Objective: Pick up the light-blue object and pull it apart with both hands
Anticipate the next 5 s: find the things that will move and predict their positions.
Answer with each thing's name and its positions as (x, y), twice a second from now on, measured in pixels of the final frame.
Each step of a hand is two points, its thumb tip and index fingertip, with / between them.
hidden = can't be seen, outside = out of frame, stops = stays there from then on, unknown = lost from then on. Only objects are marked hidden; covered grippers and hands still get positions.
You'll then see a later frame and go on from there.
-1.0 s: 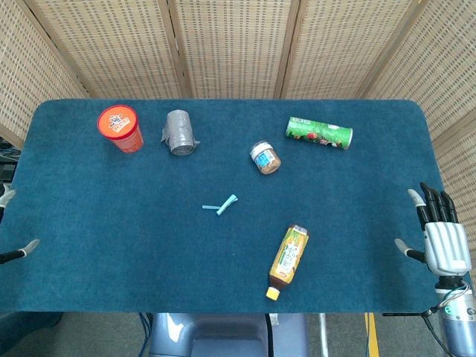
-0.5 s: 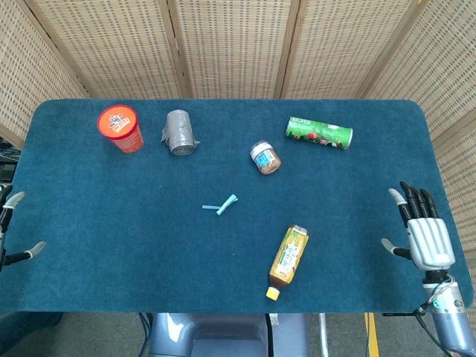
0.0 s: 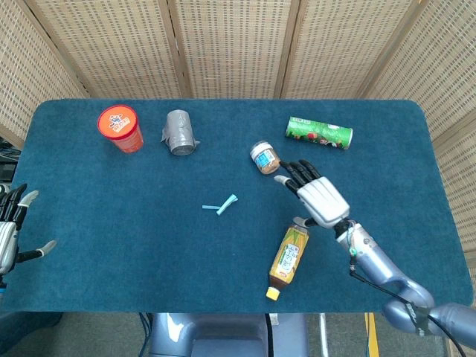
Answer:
light-blue sticky note pad: (227, 205) (227, 205) (227, 205) (227, 205) (227, 205) (227, 204) (227, 203) (226, 198) (232, 196) (229, 200) (225, 203)
thin light-blue paper strip: (212, 208) (212, 208) (212, 208) (212, 208) (212, 208) (212, 207) (212, 205) (212, 197) (218, 193) (215, 199) (210, 202)
left robot hand: (56, 242)/(38, 192) (55, 239)/(36, 189) (53, 237)/(35, 187) (52, 237)/(33, 187) (51, 237)/(32, 187) (52, 237)/(33, 187) (54, 237)/(36, 187) (84, 221)/(82, 171) (136, 210)/(152, 163) (165, 213)/(178, 181) (184, 216)/(193, 191)
right robot hand: (294, 219)/(274, 178) (258, 207)/(240, 181) (239, 209)/(222, 190) (230, 206)/(215, 190) (228, 204)/(215, 193) (225, 203)/(216, 195) (225, 201)/(218, 193) (228, 198)/(225, 192) (235, 195)/(231, 190) (231, 199)/(228, 194) (228, 202)/(224, 197)

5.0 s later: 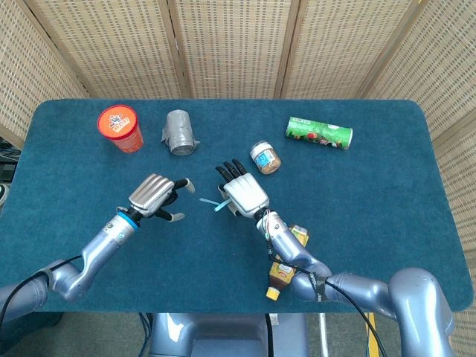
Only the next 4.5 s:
light-blue sticky note pad: (225, 203) (225, 204) (226, 203) (225, 204) (226, 204) (229, 203) (236, 199) (244, 195) (248, 198) (255, 207)
thin light-blue paper strip: (210, 202) (210, 202) (212, 202) (213, 203) (213, 201) (214, 200) (209, 197) (188, 191) (165, 192) (163, 196)
left robot hand: (184, 216)/(193, 191) (195, 210)/(199, 197) (197, 203)/(199, 193) (202, 202)/(204, 195) (208, 202)/(208, 197) (211, 201)/(211, 197) (205, 199)/(205, 195) (184, 193)/(184, 188) (152, 198)/(154, 179) (120, 204)/(123, 153)
right robot hand: (228, 202)/(224, 197) (228, 203)/(224, 198) (228, 202)/(225, 197) (228, 203)/(225, 198) (229, 203)/(226, 198) (231, 202)/(228, 197) (238, 199)/(235, 193) (247, 196)/(245, 190) (254, 197)/(250, 185) (271, 199)/(268, 162)

